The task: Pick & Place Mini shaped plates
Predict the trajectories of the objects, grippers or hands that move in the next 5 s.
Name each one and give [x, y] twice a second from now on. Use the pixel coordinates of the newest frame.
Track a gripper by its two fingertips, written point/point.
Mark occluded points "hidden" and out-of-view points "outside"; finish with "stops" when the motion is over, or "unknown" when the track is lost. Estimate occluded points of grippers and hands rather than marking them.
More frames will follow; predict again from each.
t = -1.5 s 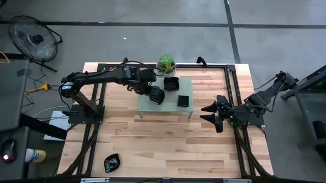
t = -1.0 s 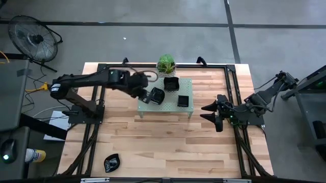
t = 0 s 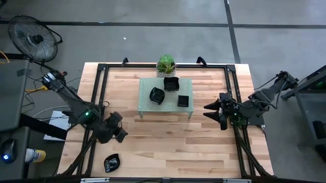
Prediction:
black leaf-shaped mini plate: [112, 163] [112, 163] [112, 163] [112, 163] [112, 163] [112, 163] [112, 163] [112, 163] [113, 163] [121, 156] [133, 146]
robot's left gripper: [126, 131]/[128, 133] [117, 145]/[119, 147] [108, 153]/[110, 156] [108, 154]/[111, 157] [109, 153]/[111, 156] [110, 153]/[112, 157] [111, 155]/[112, 158] [110, 157]/[111, 158] [109, 157]/[109, 157] [117, 152]/[117, 152] [129, 143]/[129, 143]

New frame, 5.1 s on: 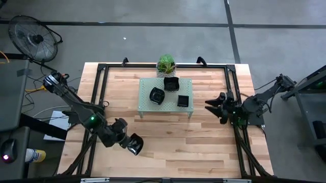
black leaf-shaped mini plate: [135, 144] [142, 124] [150, 104] [158, 98] stops
robot's left gripper: [130, 141]/[130, 141] [133, 126]/[133, 126] [144, 103]/[144, 103] [152, 97]/[152, 97] [147, 92]/[147, 92] [149, 91]/[149, 91] [150, 90]/[150, 90] [150, 91]/[150, 91] [149, 92]/[151, 92] [148, 89]/[150, 90] [160, 97]/[161, 99]
robot's right gripper: [204, 108]/[204, 103] [214, 93]/[213, 89] [206, 97]/[205, 93] [204, 100]/[204, 96] stops

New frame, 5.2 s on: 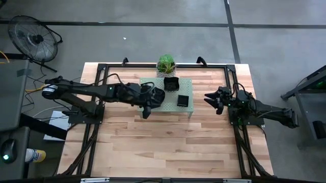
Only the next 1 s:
robot's left gripper: [160, 103]/[160, 105] [145, 105]/[145, 107] [132, 106]/[131, 108]

